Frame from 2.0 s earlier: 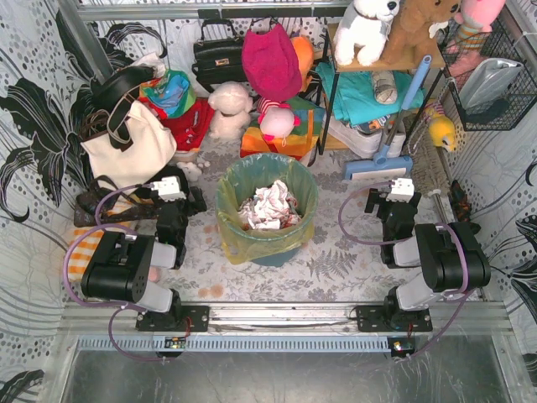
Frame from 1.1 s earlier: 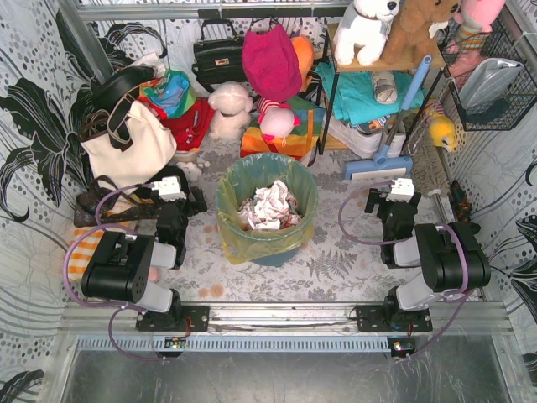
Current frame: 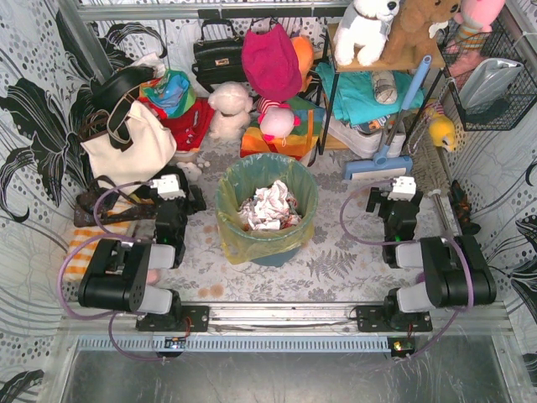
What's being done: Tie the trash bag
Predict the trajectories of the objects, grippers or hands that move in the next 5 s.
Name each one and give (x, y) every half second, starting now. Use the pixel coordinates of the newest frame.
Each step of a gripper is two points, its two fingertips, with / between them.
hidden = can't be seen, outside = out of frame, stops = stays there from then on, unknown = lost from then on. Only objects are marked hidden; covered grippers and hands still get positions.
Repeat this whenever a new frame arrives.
robot's left gripper: (170, 189)/(197, 186) (151, 173)/(177, 158) (163, 205)/(189, 190) (186, 231)/(208, 215) (190, 246)/(211, 230) (200, 255)/(215, 240) (208, 254)/(221, 241) (211, 248)/(224, 237) (216, 250)/(229, 239) (225, 251)/(235, 244) (225, 244)/(227, 243)
robot's right gripper: (375, 191)/(404, 194) (381, 166)/(410, 172) (363, 177)/(389, 186) (354, 184)/(377, 195) (351, 182)/(372, 195) (348, 182)/(368, 195) (346, 181)/(365, 195) (346, 181)/(365, 195) (346, 183)/(365, 196) (347, 184)/(367, 197) (345, 187)/(363, 198)

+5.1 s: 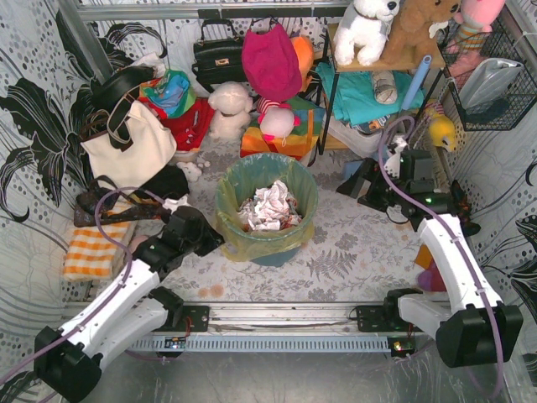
yellow trash bag with crumpled paper: (266, 207) (266, 206) (269, 196) (269, 194) (268, 194) (267, 195) (270, 199) (275, 205) (280, 205) stops
teal trash bin: (267, 209) (267, 209) (270, 200) (269, 198) (269, 198) (269, 199) (271, 204) (276, 211) (280, 209) stops
robot's left gripper: (225, 240)/(225, 240) (225, 226)/(225, 226) (227, 213)/(227, 213) (221, 209)/(221, 209) (222, 209)/(222, 209) (222, 209)/(222, 209) (222, 209)/(222, 209) (224, 206)/(224, 206) (233, 193)/(233, 193) stops
robot's right gripper: (338, 188)/(356, 197) (317, 188)/(335, 191) (309, 203)/(325, 202) (318, 201)/(335, 201) (302, 157)/(314, 154) (299, 157)/(305, 155) (302, 157)/(302, 157) (322, 186)/(322, 186) (327, 198)/(327, 198) (327, 191)/(337, 198) (339, 226)/(347, 232)

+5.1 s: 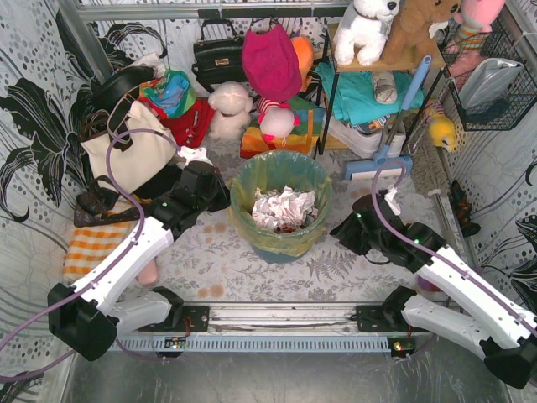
yellow trash bag with crumpled paper: (280, 202) (279, 200) (278, 199) (278, 200) (277, 200) (276, 198) (275, 199) (274, 207) (272, 215) (271, 218) (271, 220)
teal trash bin: (280, 207) (279, 205) (278, 204) (278, 204) (277, 204) (276, 203) (276, 205) (276, 213) (275, 222) (273, 227) (272, 231)
robot's left gripper: (232, 195)/(232, 195) (232, 196)/(232, 196) (232, 198)/(232, 198) (232, 199)/(232, 199) (232, 199)/(232, 199) (232, 199)/(232, 199) (228, 202)/(228, 202) (216, 216)/(216, 216) (209, 219)/(209, 219) (212, 216)/(212, 216) (225, 200)/(225, 200)
robot's right gripper: (332, 233)/(338, 239) (316, 228)/(322, 234) (316, 237)/(317, 237) (332, 242)/(332, 242) (323, 231)/(330, 236) (315, 230)/(321, 234) (322, 227)/(322, 227) (331, 217)/(331, 217) (332, 207)/(332, 207) (332, 201)/(332, 201) (325, 189)/(325, 189)

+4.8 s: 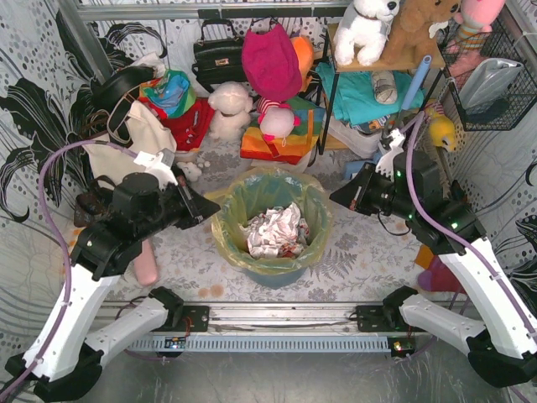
yellow trash bag with crumpled paper: (271, 220) (272, 220) (270, 221) (270, 222) (269, 224) (268, 224) (269, 224) (272, 222) (269, 220) (266, 221) (260, 224)
robot's left gripper: (219, 207)/(219, 207) (226, 202)/(226, 202) (228, 209)/(228, 209) (228, 208)/(228, 208) (227, 208)/(227, 208) (227, 208)/(227, 208) (221, 211)/(221, 211) (220, 209)/(220, 209) (224, 203)/(224, 203) (241, 203)/(241, 203) (255, 197)/(255, 197)
robot's right gripper: (331, 195)/(331, 195) (335, 194)/(339, 195) (324, 218)/(341, 224) (324, 225)/(333, 228) (316, 227)/(321, 229) (316, 236)/(316, 236) (325, 221)/(325, 221) (330, 211)/(330, 211) (317, 194)/(317, 194) (287, 202)/(287, 202) (261, 199)/(261, 199)

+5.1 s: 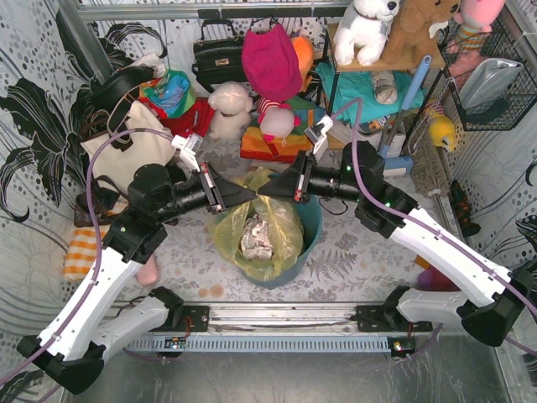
yellow trash bag with crumpled paper: (258, 225) (258, 224) (253, 217) (250, 214) (250, 213) (250, 212) (250, 213) (250, 211) (254, 204) (258, 199) (256, 197)
robot's left gripper: (257, 195)/(257, 195) (258, 176)/(258, 176) (250, 167)/(250, 167) (233, 166)/(233, 166) (232, 166)/(232, 166) (232, 166)/(232, 166) (220, 166)/(220, 166) (220, 154)/(220, 154) (229, 134)/(229, 134) (228, 134)/(228, 134) (213, 148)/(213, 148)
robot's right gripper: (259, 190)/(259, 190) (267, 164)/(267, 164) (289, 144)/(289, 144) (278, 153)/(296, 156) (277, 174)/(296, 173) (284, 176)/(284, 176) (280, 169)/(280, 169) (268, 153)/(268, 153) (291, 133)/(291, 133) (309, 120)/(309, 120) (284, 101)/(284, 101)

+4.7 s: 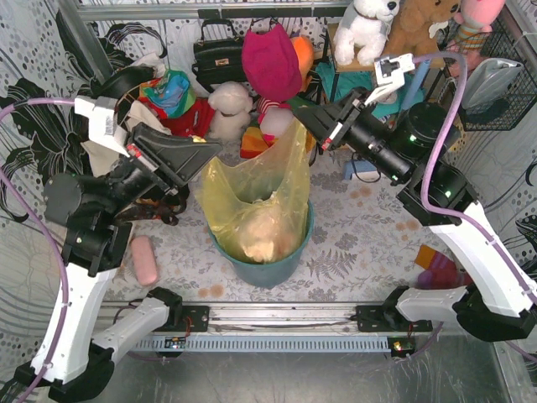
yellow trash bag with crumpled paper: (258, 196) (254, 197) (269, 186) (280, 178) (268, 190) (255, 204) (255, 200) (251, 199) (247, 199) (247, 199) (255, 193)
robot's left gripper: (219, 141)/(219, 141) (204, 142)/(204, 142) (241, 131)/(241, 131) (260, 109)/(260, 109) (230, 119)/(230, 119) (220, 141)/(223, 147) (192, 141)/(200, 147) (189, 156)/(205, 161) (151, 171)/(173, 185) (144, 175)/(166, 191) (146, 173)/(168, 188)
robot's right gripper: (297, 109)/(297, 109) (291, 107)/(291, 107) (326, 99)/(326, 99) (365, 77)/(365, 77) (291, 110)/(291, 110) (287, 123)/(291, 119) (302, 126)/(308, 124) (330, 145)/(341, 144) (311, 193)/(323, 192) (304, 203)/(311, 202) (312, 200)/(313, 200)

